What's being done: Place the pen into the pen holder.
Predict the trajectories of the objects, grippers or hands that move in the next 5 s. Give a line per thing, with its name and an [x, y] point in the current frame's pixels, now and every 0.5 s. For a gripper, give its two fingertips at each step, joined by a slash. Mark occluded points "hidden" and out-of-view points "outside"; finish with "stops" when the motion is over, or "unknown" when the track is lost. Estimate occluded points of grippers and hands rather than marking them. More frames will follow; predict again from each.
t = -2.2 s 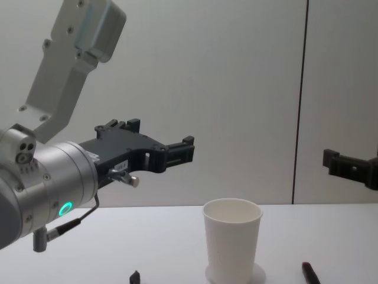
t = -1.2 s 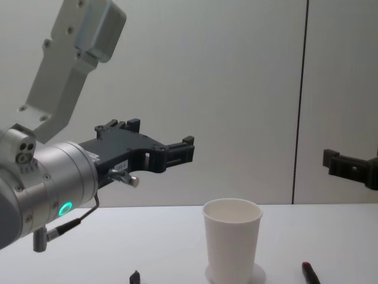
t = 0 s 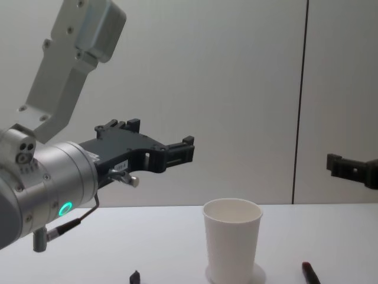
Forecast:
black marker with red ends: [311, 275] [311, 275] [311, 275] [311, 275] [311, 275] [311, 275] [311, 275] [310, 274] [309, 273] [313, 260] [309, 222]
right gripper: [330, 162]/[377, 158] [324, 189]/[376, 188] [315, 221]/[367, 221] [307, 244]/[358, 242] [302, 256]/[351, 254] [297, 267]/[344, 263] [292, 275]/[335, 270] [292, 273]/[324, 269] [292, 269]/[312, 266] [292, 245]/[306, 243] [290, 205]/[304, 202]

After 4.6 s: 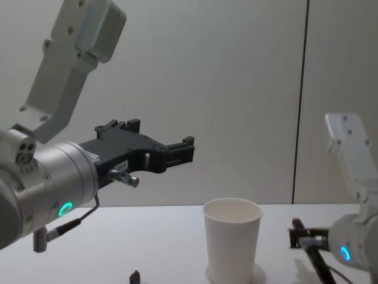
black marker with red ends: [314, 256] [308, 214] [295, 172] [270, 139] [251, 137] [235, 150] [226, 163] [222, 182] [220, 207] [218, 221] [218, 221]
right gripper: [292, 238]/[306, 236] [289, 196]/[303, 193] [278, 153]/[291, 148] [254, 119]/[267, 113] [235, 116]/[247, 111] [219, 130]/[232, 124] [210, 144]/[222, 138] [205, 148]/[225, 140] [200, 147]/[233, 136] [208, 138]/[250, 127] [239, 123]/[286, 117]

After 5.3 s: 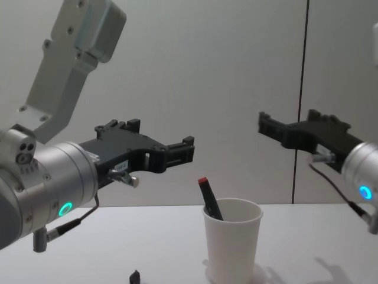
left gripper: [135, 124]/[190, 143] [135, 124]/[190, 143] [135, 124]/[190, 143] [132, 135]/[187, 151] [129, 149]/[183, 162] [121, 183]/[176, 193] [114, 220]/[169, 229] [112, 245]/[165, 257] [110, 267]/[162, 281] [112, 282]/[163, 283] [113, 283]/[164, 283]
right gripper: [262, 120]/[312, 116] [298, 131]/[351, 129] [326, 141]/[373, 140] [336, 144]/[377, 144] [341, 146]/[377, 146] stops

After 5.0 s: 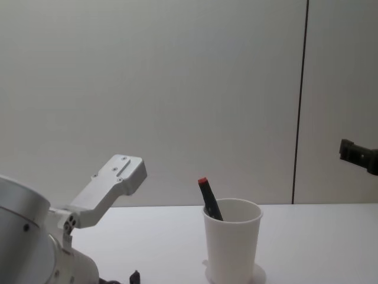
black and clear ballpoint pen: [135, 279] [136, 280] [137, 280] [139, 280] [140, 280] [145, 281] [141, 278] [129, 253] [116, 215] [129, 162] [160, 113]
left gripper: [113, 283]/[164, 283] [113, 283]/[163, 283] [112, 283]/[162, 283] [111, 283]/[161, 283] [112, 283]/[154, 283] [115, 283]/[135, 283] [112, 283]/[120, 283] [108, 262]/[117, 264] [108, 226]/[118, 231] [118, 176]/[128, 182] [145, 129]/[156, 134]

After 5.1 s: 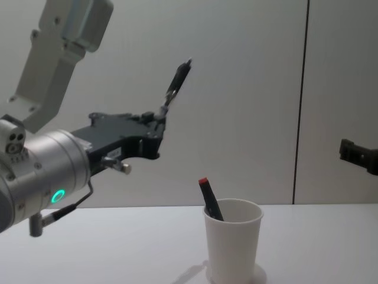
black and clear ballpoint pen: [167, 104] [207, 76] [247, 62] [272, 56] [280, 54] [283, 53] [283, 53] [283, 53] [283, 53] [283, 53] [282, 48]
left gripper: [152, 120]/[162, 125] [190, 95]/[201, 100] [229, 81]/[240, 87] [253, 74]/[264, 80] [261, 71]/[272, 78] [264, 70]/[275, 77] stops
right gripper: [344, 147]/[377, 147] [344, 147]/[377, 147] [344, 147]/[377, 147] [343, 144]/[377, 143] [347, 131]/[377, 129] [349, 107]/[377, 103] [344, 64]/[377, 56] [329, 27]/[372, 20] [309, 0]/[363, 0] [285, 6]/[334, 0] [283, 5]/[318, 0]

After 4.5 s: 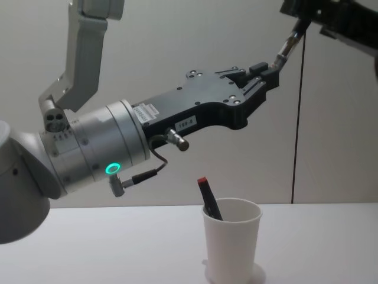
black and clear ballpoint pen: [283, 53] [282, 48] [280, 44] [284, 40] [297, 38] [309, 36] [335, 46] [365, 59] [357, 82] [336, 110] [312, 135]
left gripper: [264, 70]/[275, 77] [263, 69]/[277, 77] [262, 68]/[279, 77] [260, 67]/[282, 79] [254, 64]/[289, 83] [249, 62]/[295, 86] stops
right gripper: [285, 6]/[334, 0] [283, 5]/[318, 0] [281, 5]/[303, 0] [285, 4]/[298, 0] [296, 2]/[310, 0] [308, 0]/[322, 0] [334, 7]/[348, 7] [362, 17]/[377, 17] [353, 43]/[369, 43] [328, 80]/[343, 78] [305, 108]/[319, 105]

